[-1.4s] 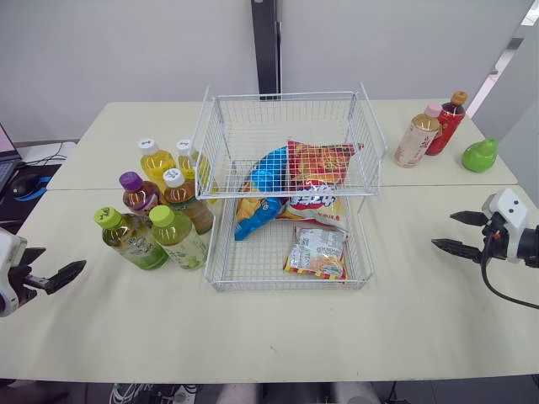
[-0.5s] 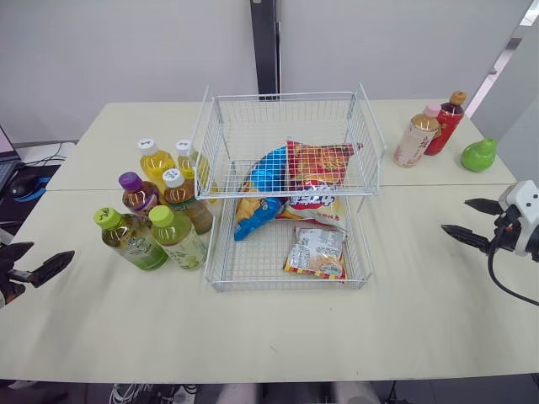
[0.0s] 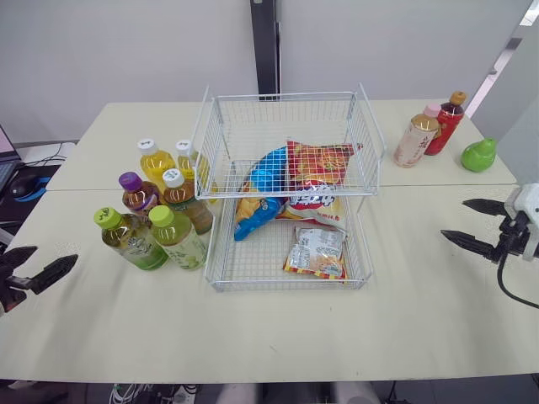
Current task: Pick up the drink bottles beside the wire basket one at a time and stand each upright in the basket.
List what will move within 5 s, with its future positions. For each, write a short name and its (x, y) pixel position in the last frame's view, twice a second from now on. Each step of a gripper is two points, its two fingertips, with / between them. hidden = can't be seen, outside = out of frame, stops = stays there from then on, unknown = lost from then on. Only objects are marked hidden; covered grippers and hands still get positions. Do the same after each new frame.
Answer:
green tea bottle with printed green cap: (135, 241) (137, 240) (138, 238) (140, 237) (140, 237) (140, 237) (139, 237) (122, 241) (73, 210) (87, 111) (189, 65)
iced tea bottle with purple cap: (148, 205) (150, 204) (152, 203) (153, 202) (153, 202) (153, 202) (152, 202) (150, 201) (146, 202) (140, 204) (137, 205)
yellow drink bottle with white cap: (162, 171) (164, 170) (166, 169) (168, 168) (168, 168) (168, 168) (167, 168) (164, 167) (161, 167) (154, 169) (151, 169)
left gripper: (38, 247)/(78, 255) (48, 234)/(91, 242) (59, 221)/(104, 230) (71, 204)/(117, 211) (92, 193)/(137, 200) (112, 194)/(149, 201) (122, 197)/(145, 202) (111, 198)/(129, 204) (59, 155)/(78, 161) (57, 50)/(77, 53) (185, 0)/(200, 4)
right gripper: (461, 203)/(440, 231) (419, 192)/(408, 230) (377, 181)/(377, 229) (343, 173)/(352, 229) (344, 169)/(352, 226) (344, 167)/(352, 224) (344, 167)/(352, 223) (345, 157)/(349, 209) (362, 145)/(361, 198) (384, 141)/(378, 195) (400, 140)/(386, 190)

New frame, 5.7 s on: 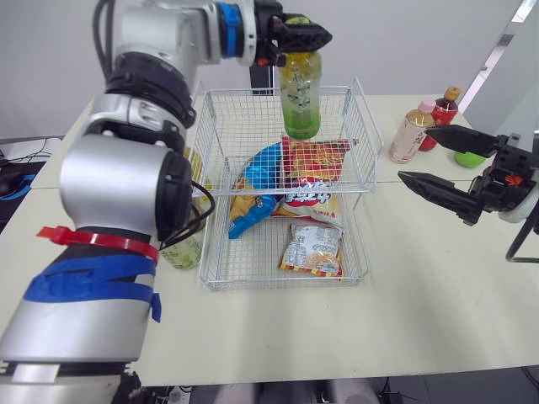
green tea bottle with printed green cap: (301, 85) (316, 93) (308, 94) (304, 93) (296, 94) (299, 94) (304, 94) (309, 94) stops
iced tea bottle with purple cap: (137, 205) hidden hidden hidden (127, 208) (131, 206) (136, 204) (140, 202) (139, 202) (131, 195) (99, 164)
left gripper: (323, 29)/(333, 37) (339, 37)/(352, 47) (315, 20)/(344, 44) (242, 26)/(264, 50) (92, 82)/(125, 101) (72, 118)/(109, 131) (85, 148)/(124, 155) (98, 170)/(138, 174) (113, 164)/(148, 169) (120, 157)/(137, 160) (84, 112)/(102, 117)
right gripper: (424, 130)/(398, 173) (425, 128)/(396, 170) (421, 131)/(394, 172) (406, 129)/(385, 175) (362, 130)/(357, 184) (341, 137)/(340, 192) (326, 146)/(325, 200) (313, 153)/(313, 206) (311, 153)/(310, 206) (314, 150)/(313, 203) (337, 139)/(334, 193)

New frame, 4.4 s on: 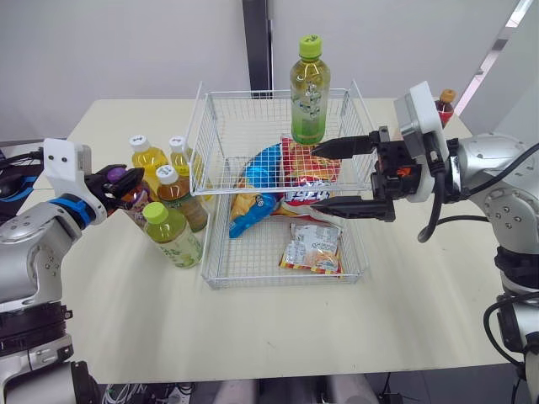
iced tea bottle with purple cap: (137, 201) (106, 170) (74, 139) (164, 103) (253, 67) (263, 86) (264, 92) (263, 92) (266, 93) stops
left gripper: (127, 166)/(144, 169) (91, 121)/(109, 125) (56, 76)/(73, 82) (162, 40)/(176, 46) (268, 4)/(278, 11) (277, 25)/(291, 35) (261, 17)/(283, 30) (183, 8)/(213, 23) (88, 54)/(129, 70) (55, 137)/(99, 149) (61, 160)/(104, 169)
right gripper: (310, 152)/(309, 205) (332, 141)/(330, 195) (355, 130)/(351, 185) (360, 131)/(352, 184) (366, 132)/(353, 183) (375, 127)/(357, 176) (376, 125)/(357, 174) (369, 124)/(354, 175) (349, 126)/(340, 178) (327, 134)/(321, 186) (318, 136)/(313, 187)

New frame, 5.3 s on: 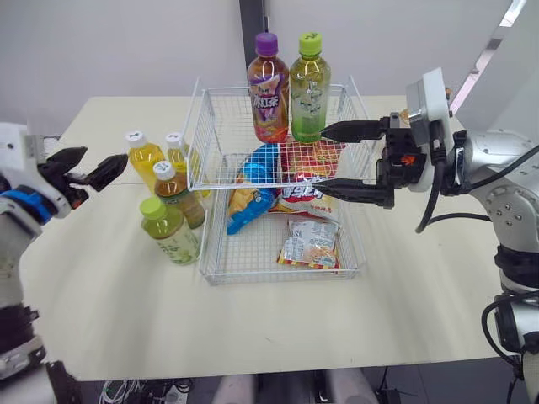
green tea bottle with printed green cap: (309, 93) (309, 93) (307, 92) (305, 92) (302, 91) (300, 91) stops
iced tea bottle with purple cap: (268, 93) (268, 93) (266, 93) (264, 93) (261, 92) (259, 91) (257, 91) (257, 91) (257, 92) (256, 96) (255, 98)
yellow drink bottle with white cap: (150, 163) (150, 163) (148, 164) (145, 164) (149, 117) (153, 70) (161, 37) (187, 61) (212, 86) (216, 90) (216, 90)
left gripper: (88, 148)/(129, 155) (104, 130)/(144, 134) (126, 131)/(157, 135) (138, 132)/(155, 135) (141, 85)/(159, 87) (145, 38)/(163, 38) (154, 3)/(173, 4) (185, 15)/(206, 23) (216, 28)/(240, 42) (199, 10)/(226, 25) (134, 22)/(166, 40)
right gripper: (319, 133)/(312, 185) (318, 133)/(308, 185) (315, 134)/(306, 186) (318, 130)/(307, 185) (327, 130)/(315, 182) (336, 129)/(323, 180) (343, 128)/(330, 178) (346, 129)/(331, 178) (348, 129)/(333, 178) (349, 132)/(334, 181) (347, 133)/(336, 186)

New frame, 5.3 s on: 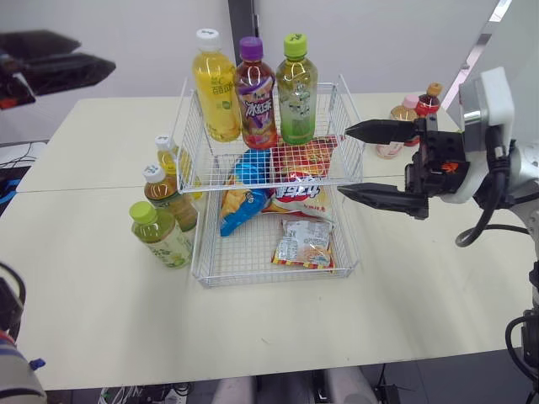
green tea bottle with printed green cap: (296, 93) (307, 96) (306, 96) stops
iced tea bottle with purple cap: (255, 98) (266, 99) (265, 99) stops
yellow drink bottle with white cap: (216, 90) (228, 91) stops
pale green label bottle with plain green cap: (161, 236) (170, 232) (169, 232) (168, 232) (169, 233) (157, 207) (123, 142) (166, 104) (268, 110) (297, 117) (302, 120)
left gripper: (81, 44)/(116, 66) (105, 196)/(141, 214) (119, 198)/(161, 208) (135, 201)/(181, 204) (152, 200)/(187, 204) (146, 160)/(165, 165) (111, 68)/(131, 78) (169, 22)/(185, 34) (290, 47)/(301, 57) (323, 60)/(337, 75) (313, 51)/(333, 79)
right gripper: (344, 131)/(337, 189) (321, 141)/(323, 202) (321, 147)/(326, 209) (321, 153)/(329, 214) (322, 155)/(330, 215) (327, 151)/(333, 211) (337, 143)/(341, 200) (348, 138)/(347, 193) (361, 141)/(355, 193) (368, 143)/(359, 195) (368, 143)/(358, 195)

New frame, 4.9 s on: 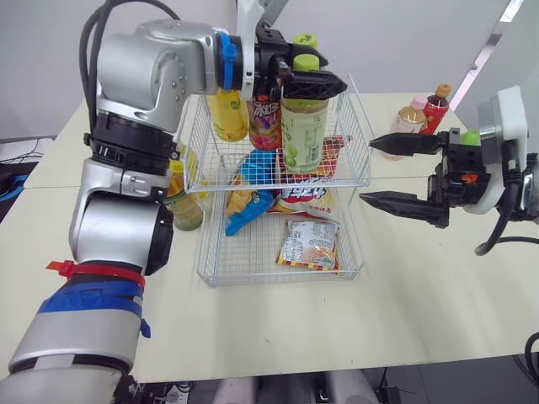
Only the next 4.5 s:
amber tea bottle with dark green label and white cap: (176, 199) (172, 200) (172, 200) (177, 197) (178, 197) (176, 198) (176, 198) (157, 180) (123, 119) (211, 104)
left gripper: (328, 61)/(348, 86) (250, 11)/(272, 50) (87, 77)/(129, 101) (78, 139)/(121, 155) (109, 156)/(153, 165) (147, 159)/(183, 165) (161, 161)/(182, 165) (142, 138)/(161, 143) (110, 57)/(129, 64) (217, 42)/(232, 50)
right gripper: (368, 144)/(359, 195) (365, 141)/(356, 195) (328, 150)/(323, 208) (323, 150)/(319, 208) (324, 151)/(319, 207) (323, 149)/(319, 205) (323, 148)/(318, 204) (321, 149)/(316, 205) (324, 153)/(318, 207) (337, 153)/(331, 206)

